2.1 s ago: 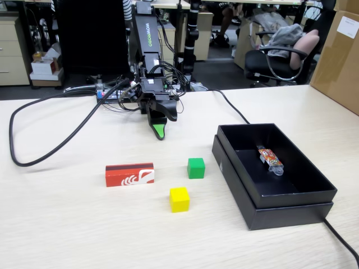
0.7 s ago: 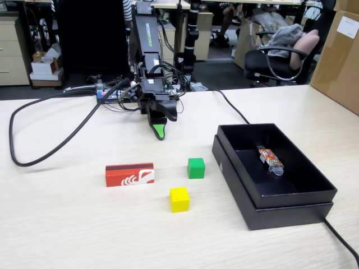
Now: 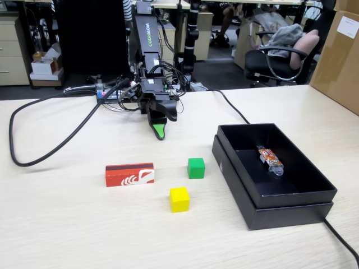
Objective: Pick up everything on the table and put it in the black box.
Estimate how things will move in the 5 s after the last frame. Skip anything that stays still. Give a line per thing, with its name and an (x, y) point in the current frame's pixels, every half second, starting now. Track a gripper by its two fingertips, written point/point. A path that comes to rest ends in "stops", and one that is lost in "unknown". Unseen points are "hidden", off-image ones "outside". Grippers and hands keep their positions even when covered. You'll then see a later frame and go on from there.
green cube: (196, 168) (196, 168) (196, 168) (196, 168) (196, 168) (196, 168) (196, 168) (196, 168) (196, 168) (195, 167) (196, 155)
black robot gripper: (161, 139)/(174, 120) (161, 139)/(174, 120) (162, 136)/(175, 119) (166, 119)/(178, 108) (177, 107)/(190, 98) (188, 127)/(203, 131) (186, 145)/(199, 160) (190, 157)/(204, 176) (192, 163)/(205, 182) (191, 165)/(199, 181) (191, 154)/(196, 166)

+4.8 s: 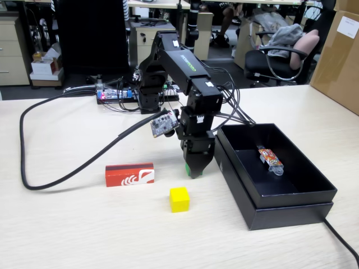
green cube: (194, 166) (199, 138) (209, 120) (221, 135) (232, 150) (237, 156) stops
red and white carton: (130, 174) (130, 174) (130, 174) (130, 174) (130, 174) (130, 174) (130, 174) (130, 174) (155, 156) (198, 126) (241, 95)
black robot gripper: (190, 165)/(194, 178) (194, 138)/(199, 147) (203, 114)/(214, 119) (216, 113)/(231, 118) (228, 113)/(247, 117) (209, 105)/(227, 101) (159, 131)/(166, 137) (134, 162)/(134, 179) (156, 152)/(158, 167) (195, 124)/(203, 135) (234, 95)/(248, 103)

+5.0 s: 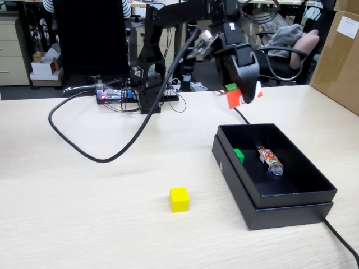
red and white carton: (241, 95) (250, 120) (255, 141) (256, 158) stops
yellow cube: (179, 200) (179, 200) (179, 200) (179, 200) (179, 200) (179, 200) (179, 200) (179, 197) (181, 175) (203, 118) (241, 118)
black robot gripper: (234, 95)/(248, 103) (243, 117)/(259, 126) (249, 130)/(268, 138) (249, 130)/(274, 132) (217, 151)/(237, 157) (185, 173)/(199, 183) (173, 189)/(184, 204) (175, 194)/(182, 209) (177, 174)/(183, 186) (197, 119)/(208, 128) (235, 120)/(250, 126)

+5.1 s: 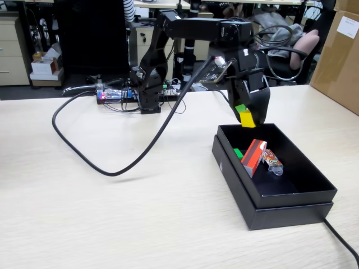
yellow cube: (249, 118) (248, 129) (240, 146) stops
black robot gripper: (243, 120)/(259, 126) (242, 129)/(257, 138) (238, 134)/(265, 136) (220, 119)/(244, 111) (167, 142)/(180, 149) (163, 138)/(175, 140) (161, 137)/(172, 129) (161, 140)/(171, 126) stops

